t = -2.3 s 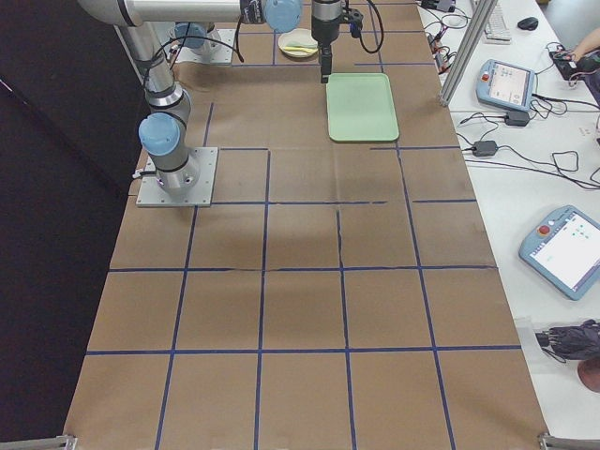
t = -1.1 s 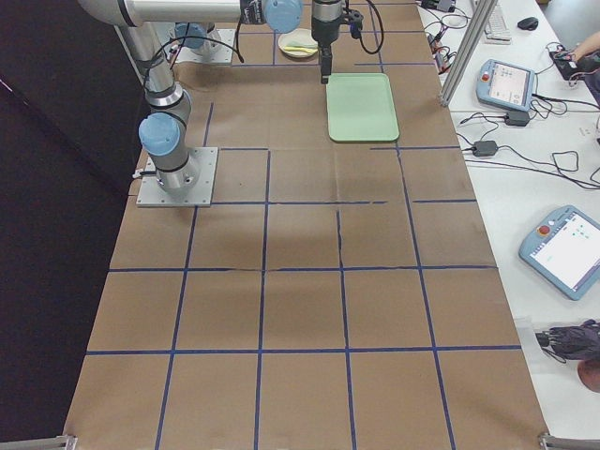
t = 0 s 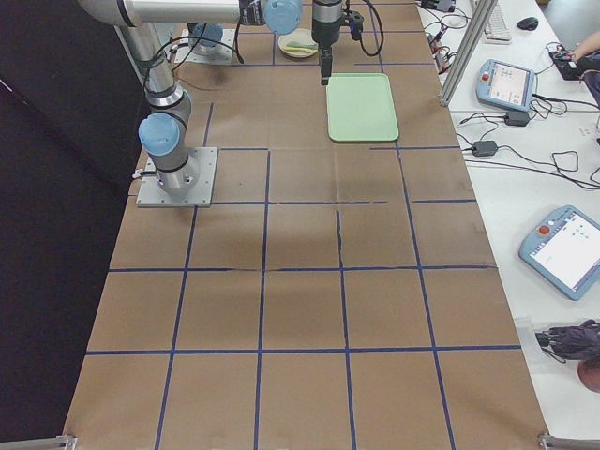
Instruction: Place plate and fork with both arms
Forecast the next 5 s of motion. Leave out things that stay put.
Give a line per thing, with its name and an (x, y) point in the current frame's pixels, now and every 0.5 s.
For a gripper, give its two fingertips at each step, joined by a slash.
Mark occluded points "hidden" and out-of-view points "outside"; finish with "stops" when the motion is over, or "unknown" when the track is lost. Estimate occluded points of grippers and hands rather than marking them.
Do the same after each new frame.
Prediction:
white round plate: (299, 43) (299, 43) (299, 43) (299, 43) (299, 43) (299, 43) (299, 43) (302, 43) (306, 42) (314, 46) (324, 51)
yellow plastic fork: (300, 49) (300, 49) (300, 49) (300, 49) (300, 49) (300, 49) (300, 49) (304, 48) (308, 48) (316, 52) (325, 58)
pale green spoon: (302, 43) (302, 43) (302, 43) (302, 43) (302, 43) (302, 43) (302, 43) (305, 43) (309, 42) (317, 47) (327, 52)
right gripper: outside outside outside (307, 30)/(307, 27) (307, 32)/(307, 28) (306, 33)/(306, 30) (306, 35)/(306, 32) (307, 33)/(307, 30) (309, 30)/(309, 28) (316, 34)/(316, 31) (325, 39)/(325, 36)

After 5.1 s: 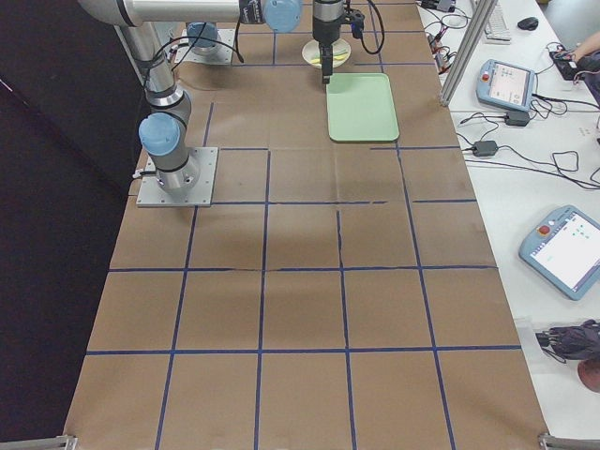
white round plate: (326, 53) (342, 71) (358, 90) (363, 96) stops
yellow plastic fork: (327, 59) (344, 78) (360, 96) (365, 103) stops
pale green spoon: (329, 53) (345, 72) (361, 91) (366, 98) stops
left gripper: (326, 83)/(326, 79) (326, 83)/(326, 79) (325, 83)/(325, 79) (326, 83)/(326, 79) (326, 83)/(326, 79) (329, 83)/(329, 78) (329, 82)/(329, 77) (337, 81)/(337, 76) (353, 79)/(353, 75) (362, 84)/(362, 79) (364, 95)/(364, 90)
right gripper: (327, 40)/(327, 37) (342, 58)/(342, 56) (358, 77)/(358, 74) (363, 83)/(363, 80) (363, 83)/(363, 80) (349, 43)/(349, 39) outside outside outside outside outside

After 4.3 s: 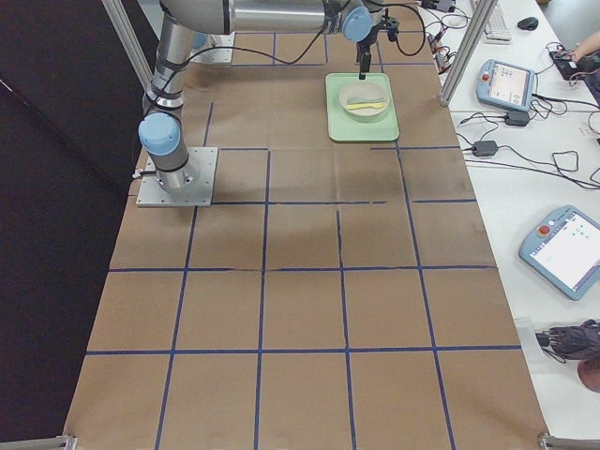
left gripper: (362, 79)/(362, 74) (363, 89)/(363, 85) (364, 100)/(364, 96) (365, 105)/(365, 100) stops

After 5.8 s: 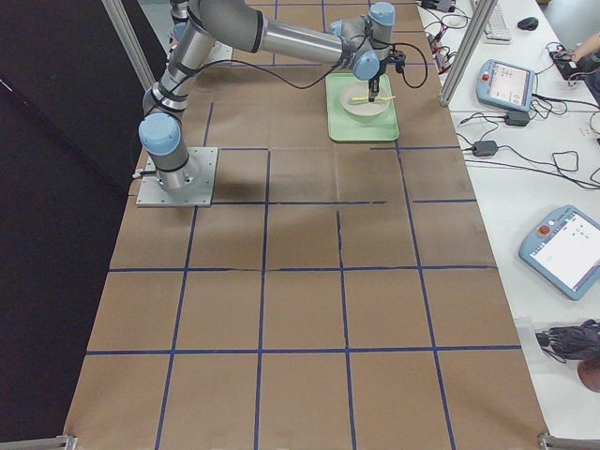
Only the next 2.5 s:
yellow plastic fork: (373, 98) (372, 109) (371, 119) (370, 130) stops
left gripper: (371, 101)/(371, 98) (371, 111)/(371, 109) (370, 122)/(370, 119) (369, 132)/(369, 129) (365, 122)/(365, 119) (360, 110)/(360, 105)

